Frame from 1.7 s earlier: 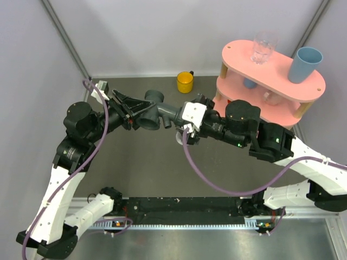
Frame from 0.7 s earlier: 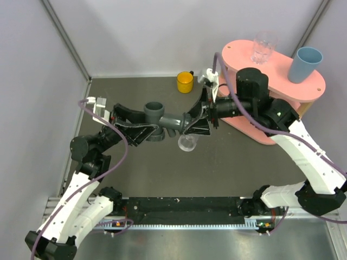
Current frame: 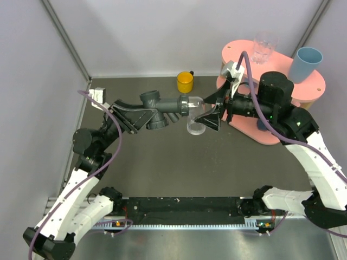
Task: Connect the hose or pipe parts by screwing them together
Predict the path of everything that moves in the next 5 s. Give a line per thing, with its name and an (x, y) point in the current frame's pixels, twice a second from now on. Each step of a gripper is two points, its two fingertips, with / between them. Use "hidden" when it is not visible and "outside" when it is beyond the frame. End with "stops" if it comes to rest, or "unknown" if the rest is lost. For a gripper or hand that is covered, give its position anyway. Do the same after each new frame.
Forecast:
dark gray tee pipe fitting: (163, 108) (168, 107) (171, 108) stops
clear plastic elbow pipe: (196, 114) (200, 113) (201, 114) (202, 114) (203, 116) (201, 122) (199, 124) (200, 123) (200, 122) stops
robot's left gripper: (156, 105)/(156, 108) (162, 104)/(163, 98) (165, 111)/(166, 104) (168, 110)/(169, 102) (167, 108)/(169, 107) (166, 107)/(168, 112) (166, 107)/(168, 113) (163, 105)/(166, 106) (165, 107)/(168, 106) (167, 105)/(169, 102) (167, 107)/(170, 106)
robot's right gripper: (195, 118)/(204, 100) (197, 116)/(208, 87) (187, 118)/(192, 91) (190, 113)/(192, 97) (189, 115)/(192, 98) (188, 118)/(192, 101) (188, 125)/(193, 103) (193, 127)/(200, 99) (194, 125)/(200, 97) (189, 119)/(193, 96) (189, 119)/(193, 101)

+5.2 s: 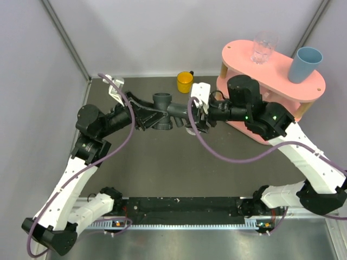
dark gray tee pipe fitting: (170, 111) (172, 116) (173, 118) (169, 116) (164, 116) (162, 117) (163, 118) (164, 119) (165, 127) (166, 136) (165, 139)
clear plastic elbow pipe: (196, 121) (196, 125) (194, 128) (193, 127) (192, 125) (191, 126) (192, 125) (188, 129) (183, 139) (181, 149) (179, 153)
robot's left gripper: (165, 107)/(168, 112) (166, 111)/(169, 121) (166, 112)/(169, 120) (160, 112)/(161, 117) (156, 113)/(158, 116) (156, 114)/(159, 119) (156, 115)/(159, 119) (156, 118)/(160, 117) (156, 126)/(161, 123) (158, 136)/(165, 131) (156, 139)/(164, 133)
robot's right gripper: (186, 123)/(189, 106) (187, 131)/(189, 117) (189, 132)/(193, 115) (191, 132)/(196, 113) (187, 126)/(190, 117) (186, 124)/(189, 119) (187, 123)/(190, 120) (191, 123)/(200, 118) (198, 119)/(210, 112) (207, 123)/(219, 113) (211, 119)/(227, 110)

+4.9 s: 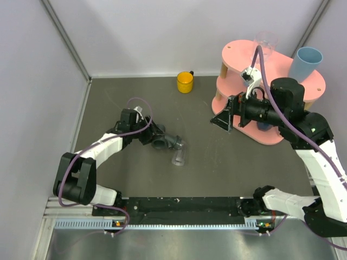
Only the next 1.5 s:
dark gray tee pipe fitting: (165, 139) (161, 145) stops
robot's left gripper: (157, 139)/(164, 134) (149, 141)/(160, 133) (137, 127)/(151, 122) (124, 145)/(135, 146)
robot's right gripper: (211, 119)/(226, 110) (215, 121)/(233, 112) (219, 128)/(238, 124) (226, 148)/(244, 146)

